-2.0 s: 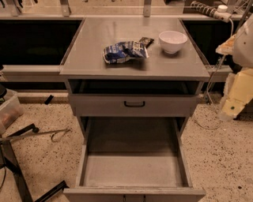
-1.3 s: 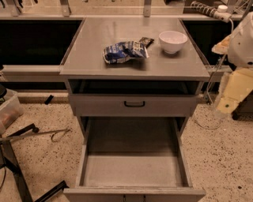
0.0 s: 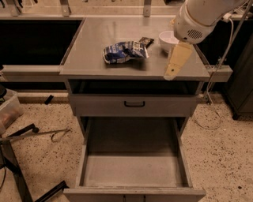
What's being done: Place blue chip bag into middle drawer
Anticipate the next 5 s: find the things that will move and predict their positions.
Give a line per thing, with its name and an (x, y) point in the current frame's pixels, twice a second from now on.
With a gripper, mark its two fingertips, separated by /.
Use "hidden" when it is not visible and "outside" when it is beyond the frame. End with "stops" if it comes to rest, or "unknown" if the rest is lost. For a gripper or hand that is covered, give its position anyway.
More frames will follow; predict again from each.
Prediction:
blue chip bag: (125, 52) (125, 52) (125, 52) (125, 52) (125, 52) (125, 52) (125, 52) (125, 50) (126, 50) (131, 45) (130, 53)
robot gripper: (168, 78)/(171, 23) (160, 74)/(162, 21) (140, 66)/(141, 17) (129, 65)/(129, 19) (123, 66)/(124, 23) (121, 66)/(121, 27) (120, 64)/(121, 29) (119, 57)/(120, 37) (121, 55)/(121, 39) (123, 49)/(125, 34) (122, 56)/(124, 42)

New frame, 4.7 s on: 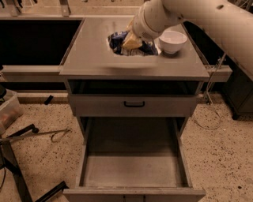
blue chip bag: (132, 44) (129, 58) (126, 72) (127, 88) (135, 106) (142, 124) (144, 137) (143, 149) (140, 155) (137, 157) (133, 159)
robot gripper: (124, 47)/(126, 32) (121, 60)/(123, 47) (118, 73)/(120, 61) (119, 89)/(121, 76) (127, 107)/(129, 95) (136, 126)/(138, 113) (139, 140)/(141, 127) (138, 152)/(140, 140) (135, 157)/(137, 147) (131, 159)/(134, 150) (127, 161)/(130, 152)

